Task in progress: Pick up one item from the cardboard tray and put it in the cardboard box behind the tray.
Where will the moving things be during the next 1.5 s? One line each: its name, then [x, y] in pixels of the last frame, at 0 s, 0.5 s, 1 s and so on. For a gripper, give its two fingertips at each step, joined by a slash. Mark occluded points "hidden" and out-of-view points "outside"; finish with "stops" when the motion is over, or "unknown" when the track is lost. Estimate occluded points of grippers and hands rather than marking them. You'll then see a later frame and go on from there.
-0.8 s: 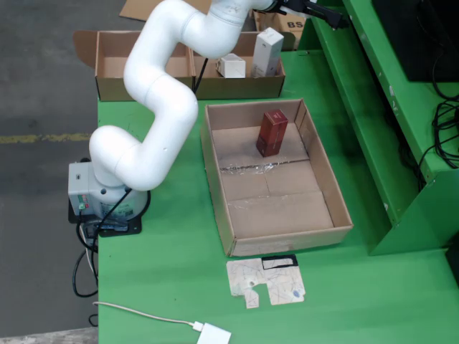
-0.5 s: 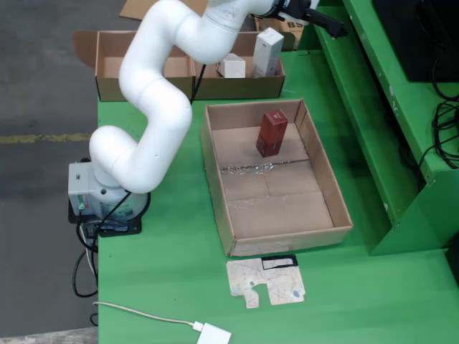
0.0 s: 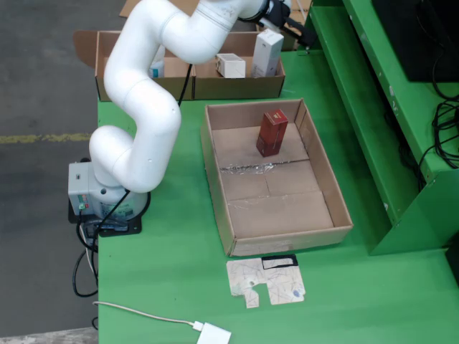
black robot gripper: [306, 46]/[313, 41] [270, 64]/[281, 59] [227, 85]/[240, 86] [212, 113]/[228, 112]

